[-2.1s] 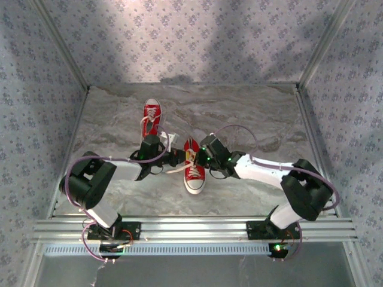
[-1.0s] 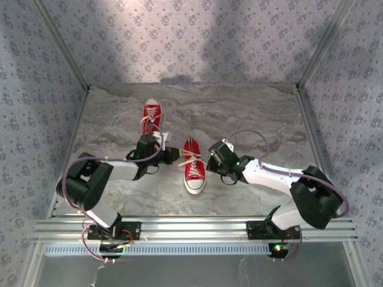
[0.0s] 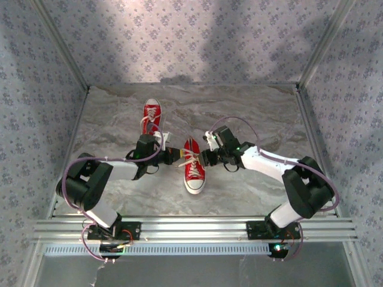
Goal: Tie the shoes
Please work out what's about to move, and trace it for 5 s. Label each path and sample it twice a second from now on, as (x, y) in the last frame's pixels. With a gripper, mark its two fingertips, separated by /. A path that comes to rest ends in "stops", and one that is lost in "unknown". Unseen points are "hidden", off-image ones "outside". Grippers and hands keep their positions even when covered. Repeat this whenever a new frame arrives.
robot's left gripper: (182, 152)/(182, 152) (182, 151)/(182, 151) (182, 151)/(182, 151) (177, 153)/(177, 153) (179, 152)/(179, 152) (186, 156)/(186, 156) (186, 156)/(186, 156) (180, 152)/(180, 152) (174, 152)/(174, 152) (171, 154)/(179, 156) (159, 147)/(176, 150)
robot's right gripper: (200, 159)/(206, 157) (201, 161)/(207, 159) (204, 159)/(204, 159) (214, 155)/(214, 155) (192, 169)/(194, 168) (202, 155)/(210, 153) (198, 163)/(205, 161) (204, 156)/(204, 156) (213, 157)/(213, 157) (211, 158)/(223, 159) (202, 136)/(213, 137)

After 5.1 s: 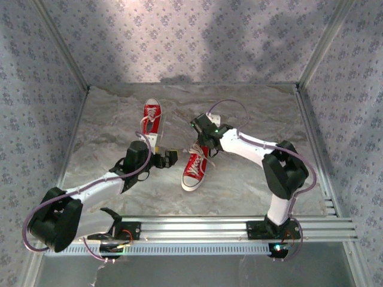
red sneaker with white laces: (196, 164) (196, 164) (199, 163) (202, 150) (206, 137) (208, 126) (208, 119) (208, 112) stops
red sneaker with white laces: (152, 121) (152, 121) (152, 121) (152, 121) (152, 121) (152, 121) (152, 121) (152, 121) (152, 121) (151, 124) (198, 155)
robot's left gripper: (159, 149)/(176, 152) (159, 150)/(176, 152) (159, 150)/(176, 153) (157, 150)/(174, 152) (156, 151)/(174, 153) (153, 151)/(171, 152) (124, 130)/(143, 123) (138, 125)/(149, 122) (140, 128)/(149, 127) (144, 131)/(144, 131) (189, 147)/(189, 147)
robot's right gripper: (204, 137)/(214, 138) (202, 139)/(211, 140) (200, 141)/(205, 142) (204, 138)/(204, 138) (209, 127)/(209, 127) (213, 95)/(214, 95) (207, 92)/(222, 92) (214, 129)/(230, 130) (236, 145)/(253, 147) (244, 149)/(261, 151) (252, 150)/(271, 155)

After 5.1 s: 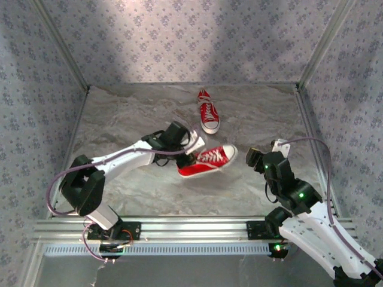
red sneaker with white laces: (208, 161) (205, 176) (205, 176) (206, 175) (209, 173) (210, 171) (209, 169) (203, 165) (199, 149) (198, 144) (196, 149)
robot's left gripper: (193, 158)/(193, 159) (188, 160)/(194, 172) (180, 168)/(192, 184) (168, 171)/(183, 184) (159, 152)/(178, 158) (163, 145)/(183, 147) (156, 146)/(175, 147) (148, 150)/(167, 149) (173, 167)/(189, 174) (185, 161)/(200, 170) (191, 158)/(191, 158)
robot's right gripper: (253, 150)/(271, 155) (249, 152)/(269, 159) (230, 159)/(247, 162) (222, 164)/(234, 166) (210, 176)/(219, 176) (212, 173)/(229, 172) (211, 171)/(215, 170) (204, 163)/(205, 163) (202, 143)/(203, 142) (212, 141)/(213, 141) (220, 141)/(222, 141)

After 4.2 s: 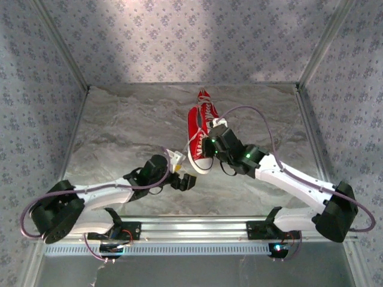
red sneaker with white laces: (199, 141) (197, 146) (195, 151) (191, 156) (184, 158) stops
robot's left gripper: (181, 168)/(196, 177) (187, 159)/(202, 166) (175, 150)/(175, 150) (152, 155)/(152, 155) (145, 153)/(145, 153) (149, 151)/(149, 151) (150, 150)/(150, 150) (153, 146)/(153, 146) (167, 135)/(167, 135) (192, 136)/(192, 136) (197, 131)/(197, 131)
robot's right gripper: (205, 141)/(206, 141) (214, 140)/(215, 140) (218, 142)/(219, 142) (193, 155)/(194, 155) (188, 150)/(197, 146) (205, 159)/(212, 151) (205, 159)/(210, 154) (212, 154)/(212, 154) (208, 158)/(209, 158) (205, 155)/(205, 155) (203, 159)/(203, 159)

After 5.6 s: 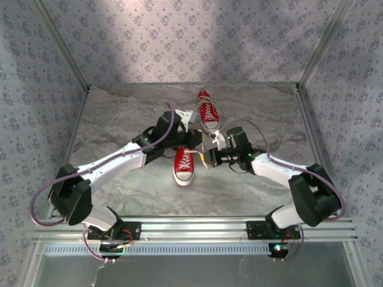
robot's left gripper: (203, 136)/(203, 136) (197, 148)/(197, 148) (191, 150)/(191, 150) (193, 151)/(193, 151) (184, 146)/(194, 151) (183, 142)/(195, 156) (192, 140)/(199, 150) (196, 142)/(197, 144) (195, 141)/(195, 141) (191, 142)/(191, 142) (189, 136)/(189, 136)
robot's right gripper: (201, 157)/(202, 157) (201, 151)/(202, 151) (202, 152)/(202, 152) (198, 151)/(198, 151) (198, 148)/(198, 148) (201, 143)/(201, 143) (200, 146)/(200, 146) (200, 146)/(200, 146) (199, 148)/(199, 148) (206, 138)/(209, 138) (197, 131)/(200, 131)

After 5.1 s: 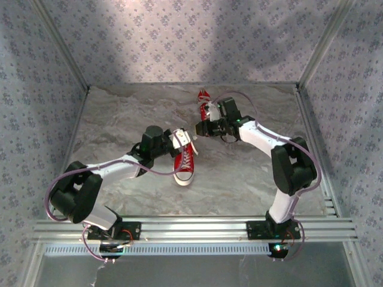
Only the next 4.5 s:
robot's left gripper: (189, 136)/(189, 136) (185, 136)/(185, 136) (184, 133)/(184, 133) (181, 134)/(181, 134) (182, 134)/(182, 134) (183, 136)/(183, 136) (183, 137)/(183, 137) (183, 137)/(183, 137) (181, 134)/(184, 139) (174, 137)/(181, 144)
robot's right gripper: (195, 131)/(199, 130) (190, 139)/(193, 138) (184, 147)/(192, 140) (189, 149)/(196, 140) (196, 141)/(202, 130) (191, 135)/(195, 124) (186, 144)/(189, 132) (182, 139)/(183, 133) (187, 139)/(187, 139) (188, 135)/(188, 135)

